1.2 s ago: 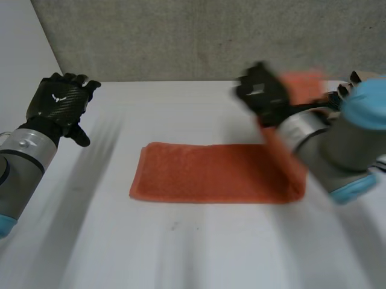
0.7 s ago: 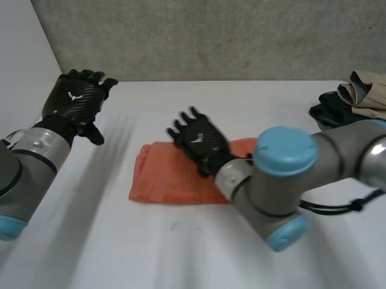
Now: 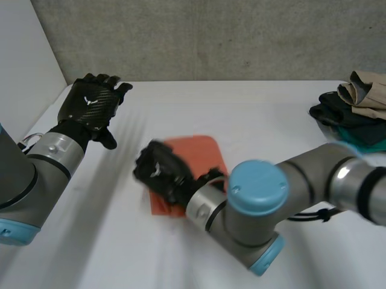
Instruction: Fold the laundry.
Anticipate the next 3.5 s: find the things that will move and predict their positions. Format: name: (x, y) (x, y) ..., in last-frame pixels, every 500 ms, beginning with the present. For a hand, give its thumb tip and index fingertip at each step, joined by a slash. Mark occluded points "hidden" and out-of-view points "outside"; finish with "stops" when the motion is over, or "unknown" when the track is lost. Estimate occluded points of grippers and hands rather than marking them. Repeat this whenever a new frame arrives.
orange towel: (189, 176) (186, 178) (189, 179) (183, 179) (179, 171) (176, 165) (178, 165) (178, 148)
left robot hand: (113, 146)/(131, 86) (166, 163)/(178, 104) (160, 193)/(169, 141) (195, 163)/(233, 102) (200, 155)/(244, 93) (198, 153)/(241, 93) (198, 155)/(239, 95) (195, 151)/(237, 92)
right robot hand: (169, 200)/(136, 173) (213, 177)/(192, 123) (226, 182)/(204, 136) (214, 208)/(185, 161) (207, 194)/(182, 155) (206, 190)/(183, 154) (204, 195)/(180, 157) (199, 166)/(181, 132)

